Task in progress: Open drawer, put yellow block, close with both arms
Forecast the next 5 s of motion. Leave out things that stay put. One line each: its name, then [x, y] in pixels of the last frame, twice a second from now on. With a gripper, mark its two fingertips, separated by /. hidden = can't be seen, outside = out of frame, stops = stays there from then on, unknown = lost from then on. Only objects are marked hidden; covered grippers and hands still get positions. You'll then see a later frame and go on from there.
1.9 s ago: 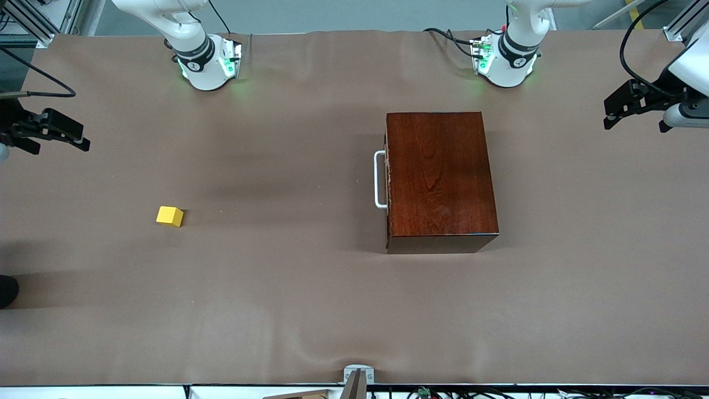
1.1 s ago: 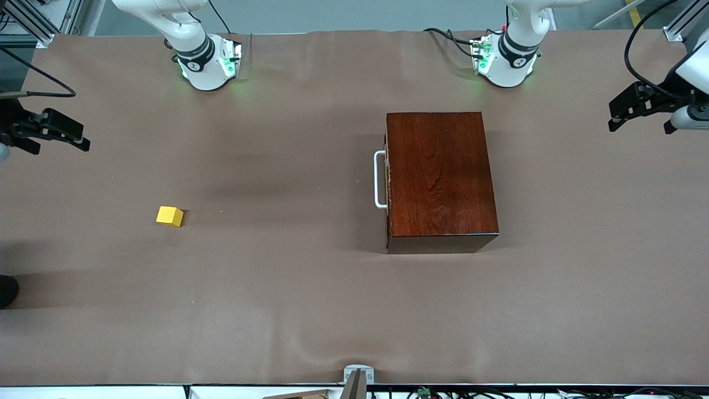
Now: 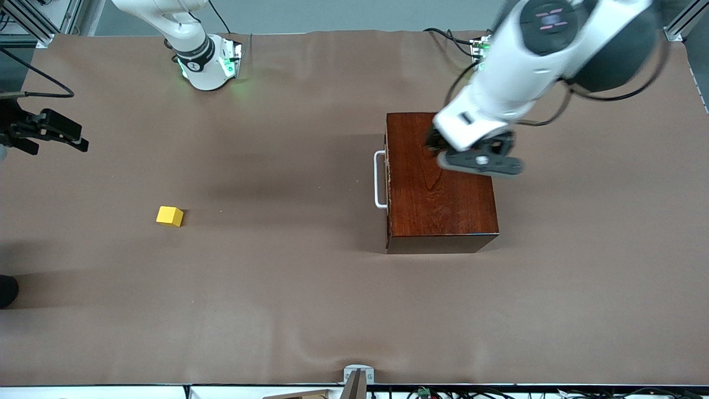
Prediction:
wooden drawer with white handle: [432, 181] [432, 181] [432, 181] [432, 181] [432, 181] [432, 181] [430, 181] [423, 181] [416, 181] [406, 181] [394, 181]
robot's left gripper: [437, 154]/[480, 160] [365, 172]/[403, 175] [342, 176]/[376, 174] [342, 178]/[373, 177] [347, 181]/[376, 181] [350, 183]/[379, 181] [346, 186]/[375, 182] [333, 188]/[363, 183] [328, 190]/[358, 185] [304, 185]/[335, 184] [301, 184]/[332, 182]
robot's right gripper: [39, 150]/[85, 147] [38, 150]/[85, 147] [38, 150]/[84, 147] [33, 150]/[78, 149] [34, 153]/[77, 153] [39, 148]/[81, 149] [46, 151]/[87, 152] [53, 157]/[92, 159] [63, 177]/[101, 178] [72, 194]/[109, 196] [83, 211]/[119, 213]

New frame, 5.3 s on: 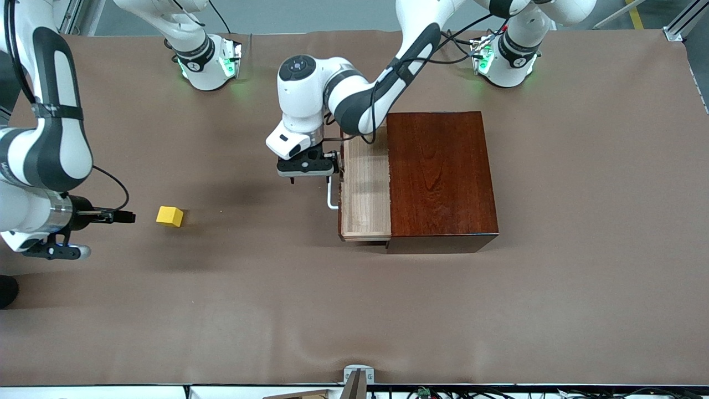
yellow block: [170, 216] [170, 216] [170, 216] [170, 216] [171, 215] [175, 213] [187, 205] [208, 196] [244, 183] [280, 170] [318, 161]
robot's left gripper: [293, 181]/[326, 180] [318, 172]/[355, 168] [425, 165]/[471, 158] [512, 165]/[563, 160] [561, 147]/[614, 141] [579, 143]/[630, 139] [583, 140]/[634, 136] [592, 136]/[643, 132] stops
robot's right gripper: [98, 216]/[131, 218] [115, 218]/[146, 220] [134, 220]/[163, 222] [147, 218]/[175, 220] [161, 218]/[177, 219] [161, 214]/[177, 216] [170, 207]/[186, 209] [188, 196]/[204, 201] [223, 185]/[238, 194] [268, 168]/[282, 179] [308, 154]/[318, 168]

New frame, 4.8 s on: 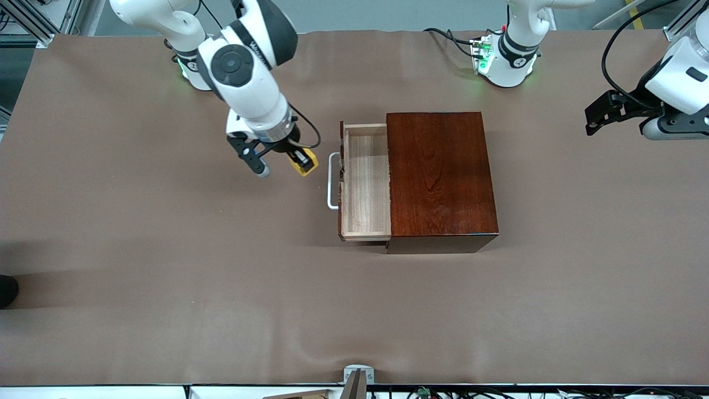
yellow block: [304, 162] [342, 158] [356, 160] [358, 165] stops
robot's left gripper: [589, 132]/[639, 131] [587, 132]/[637, 131] [586, 131]/[635, 130] [586, 130]/[636, 129] [585, 130]/[634, 129] [584, 130]/[634, 129] [570, 129]/[619, 130] [505, 134]/[551, 132] [435, 150]/[476, 144] [362, 167]/[398, 155] [316, 182]/[346, 165]
robot's right gripper: [295, 156]/[307, 169] [334, 150]/[342, 166] [358, 149]/[363, 166] [355, 155]/[360, 172] [356, 161]/[360, 177] [356, 162]/[361, 180] [348, 156]/[354, 187] [327, 173]/[332, 207] [290, 183]/[299, 218] [235, 192]/[253, 224] [174, 189]/[198, 219]

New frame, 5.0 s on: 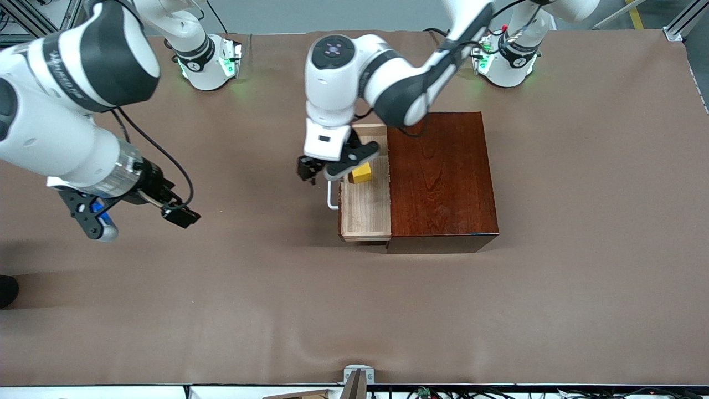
yellow block: [360, 170] [360, 170] [360, 170] [361, 170] [363, 170] [381, 170] hidden hidden hidden hidden hidden
wooden drawer with white handle: [387, 182] [387, 182] [387, 182] [387, 182] [389, 181] [408, 181] [426, 181] [432, 181] stops
robot's left gripper: [313, 182]/[343, 165] [286, 186]/[312, 169] [287, 191]/[309, 173] [302, 194]/[319, 172] [308, 194]/[325, 171] [330, 195]/[345, 170] [352, 197]/[365, 170] [360, 197]/[372, 170] [346, 201]/[360, 175] [332, 201]/[353, 177] [375, 201]/[405, 178]
robot's right gripper: [172, 189]/[196, 218] [112, 185]/[143, 208] [62, 169]/[102, 175] [26, 161]/[70, 160] [36, 154]/[81, 150] [32, 153]/[78, 149] [30, 153]/[77, 149] [32, 153]/[79, 149] [32, 153]/[79, 149] [34, 154]/[81, 149] [39, 147]/[86, 142]

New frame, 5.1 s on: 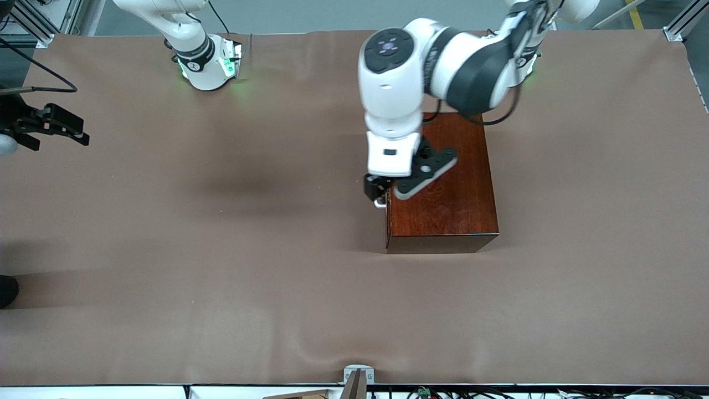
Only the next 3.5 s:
robot's left gripper: [384, 201]/[416, 178] [435, 193]/[473, 176] [487, 171]/[530, 162] [539, 162]/[586, 157] [577, 157]/[627, 155] [570, 147]/[620, 146] [578, 142]/[627, 142] [581, 142]/[631, 142]

